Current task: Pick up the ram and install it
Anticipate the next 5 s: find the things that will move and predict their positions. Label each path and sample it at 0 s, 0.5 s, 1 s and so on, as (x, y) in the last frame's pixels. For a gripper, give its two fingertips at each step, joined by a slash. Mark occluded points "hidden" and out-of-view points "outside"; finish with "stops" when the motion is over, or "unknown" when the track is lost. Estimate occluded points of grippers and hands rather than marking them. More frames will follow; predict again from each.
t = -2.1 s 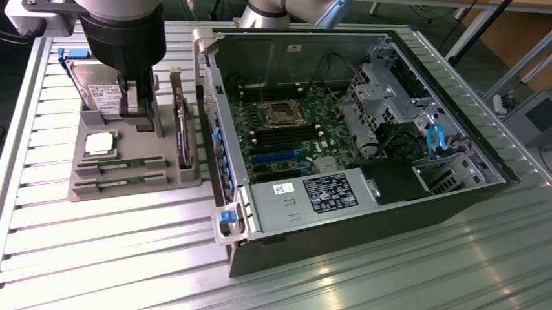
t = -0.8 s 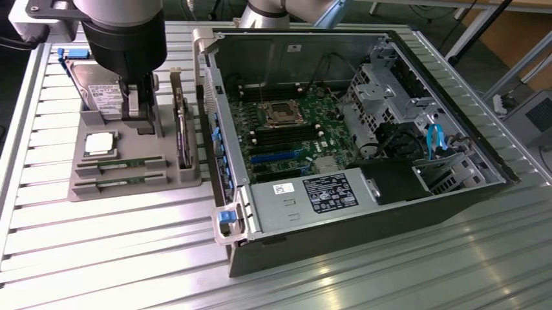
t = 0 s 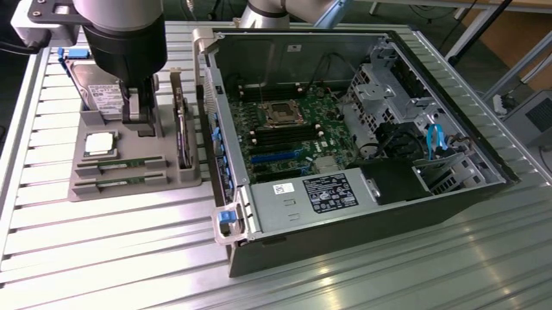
gripper: (147, 121)/(147, 132) (148, 123)/(147, 134) (148, 125)/(147, 136) (147, 127)/(147, 138) (144, 129)/(144, 140) (141, 131)/(140, 142) (138, 132)/(137, 143) (137, 133)/(136, 144) (136, 135)/(136, 145) stops

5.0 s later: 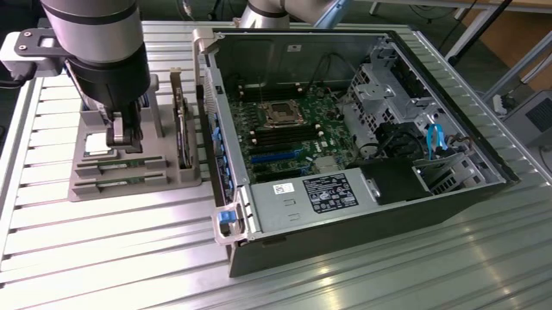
gripper: (135, 138)/(134, 149) (133, 140)/(132, 151) (131, 142)/(130, 153) (130, 143)/(130, 154) (129, 144)/(128, 155) (129, 146)/(128, 157) (129, 148)/(128, 159) (121, 153)/(120, 164) (122, 157)/(121, 168) (122, 162)/(122, 172) (123, 168)/(123, 179)

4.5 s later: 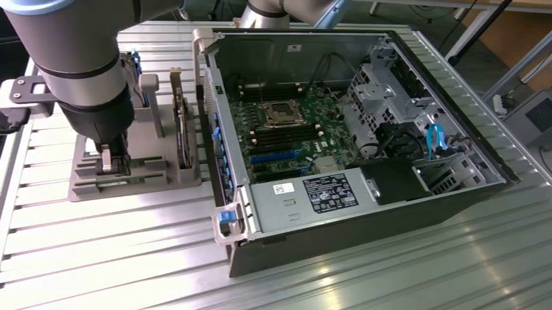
green RAM stick: (120, 183) (120, 183) (120, 183) (120, 183) (120, 183) (120, 179) (118, 173) (112, 163) (105, 153) (98, 140) (90, 126)
gripper: (122, 162)/(122, 172) (123, 168)/(123, 179) (124, 172)/(124, 182) (125, 172)/(126, 182) (125, 172)/(126, 182) (125, 176)/(126, 177) (122, 171)/(122, 172) (117, 159)/(117, 161) (112, 148)/(112, 149) (105, 135)/(105, 136) (99, 120)/(99, 121)

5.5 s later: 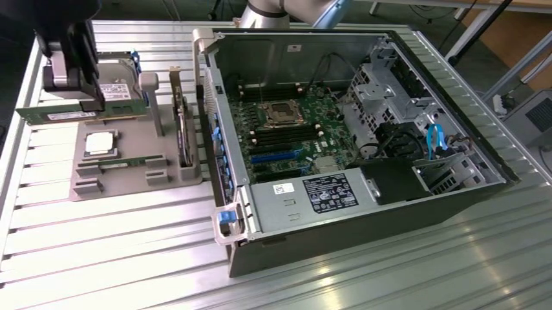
green RAM stick: (82, 112) (107, 109) (131, 107) (154, 105) (171, 105) (187, 105) (201, 106) (212, 107) (224, 107) (242, 101) (261, 96)
gripper: (95, 105)/(94, 106) (117, 105)/(117, 106) (151, 103)/(152, 105) (164, 98)/(164, 99) (181, 98)/(182, 99) (198, 99)/(199, 100) (210, 101)/(210, 102) (220, 102)/(220, 104) (234, 101)/(234, 102) (250, 83)/(251, 84) (269, 85)/(269, 86)

